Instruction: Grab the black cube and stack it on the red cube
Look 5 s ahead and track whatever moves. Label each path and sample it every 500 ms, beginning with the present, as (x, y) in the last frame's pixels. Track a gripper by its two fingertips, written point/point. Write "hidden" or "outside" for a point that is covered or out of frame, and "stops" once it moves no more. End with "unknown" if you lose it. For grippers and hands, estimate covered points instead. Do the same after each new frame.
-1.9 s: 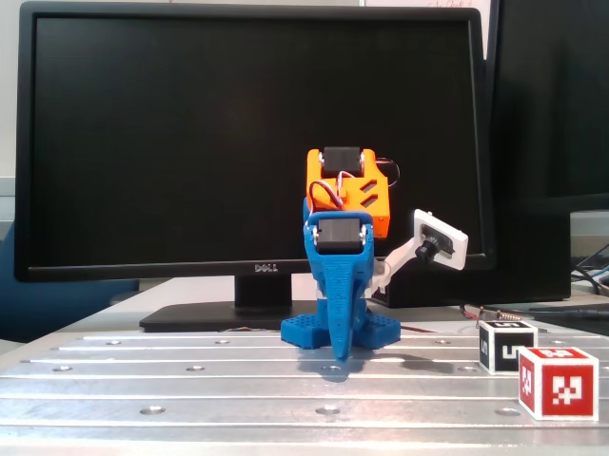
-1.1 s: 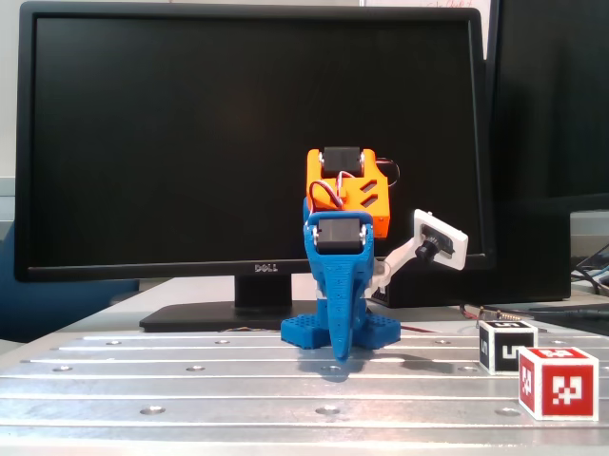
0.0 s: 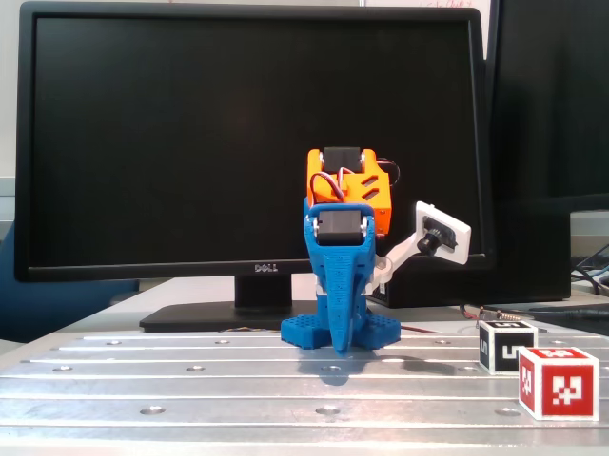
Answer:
blue gripper: (341, 351)/(341, 354) (343, 340)/(344, 341) (355, 295)/(358, 295) (407, 274)/(414, 272) (464, 288)/(475, 286) (484, 297)/(504, 295) (481, 314)/(548, 314) (479, 318)/(553, 321) (473, 321)/(547, 324) (477, 330)/(551, 333) (481, 339)/(555, 342)

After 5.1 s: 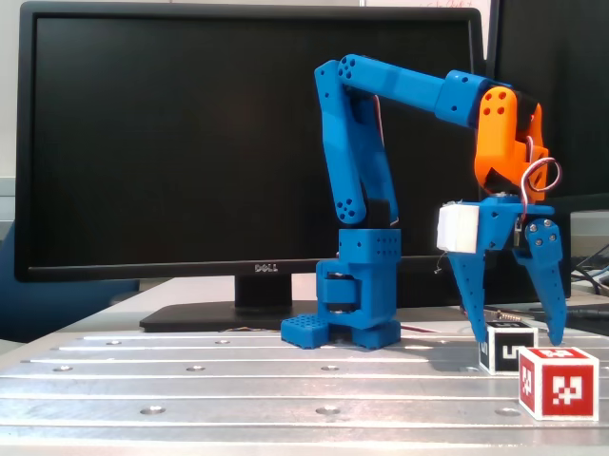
black cube: (508, 347) (508, 347) (506, 347) (505, 342) (512, 330) (522, 303) (530, 288) (534, 288) (540, 293) (552, 312) (558, 317)
blue gripper: (481, 341)/(556, 344) (475, 353)/(550, 352) (474, 355)/(543, 351) (478, 351)/(538, 346) (484, 340)/(542, 339) (493, 313)/(556, 316) (502, 298)/(562, 304) (512, 296)/(560, 308) (523, 299)/(559, 316) (537, 319)/(566, 336) (544, 324)/(571, 342)

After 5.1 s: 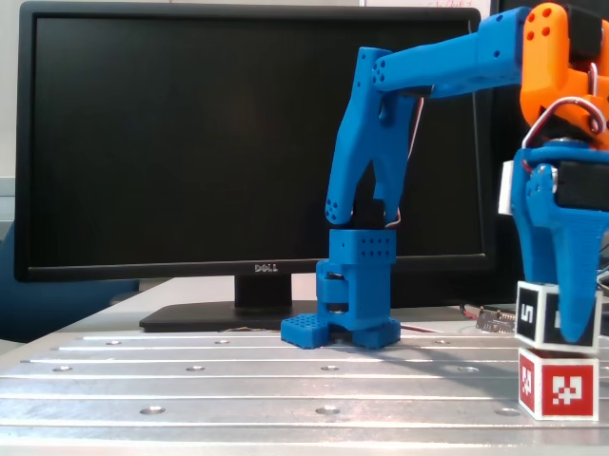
blue gripper: (544, 324)/(572, 342) (543, 328)/(568, 346) (543, 330)/(570, 348) (545, 330)/(579, 350) (542, 322)/(585, 341) (536, 300)/(592, 312) (505, 269)/(544, 275) (433, 254)/(440, 256) (395, 273)/(398, 278) (363, 294)/(364, 298) (333, 311)/(333, 315)

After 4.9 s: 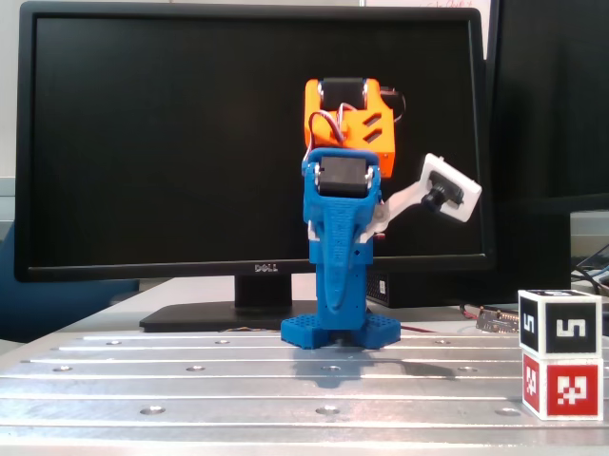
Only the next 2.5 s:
blue gripper: (334, 308)/(334, 313) (331, 323)/(331, 327) (327, 338)/(327, 342) (328, 351)/(328, 356) (329, 357)/(329, 362) (329, 356)/(329, 361)

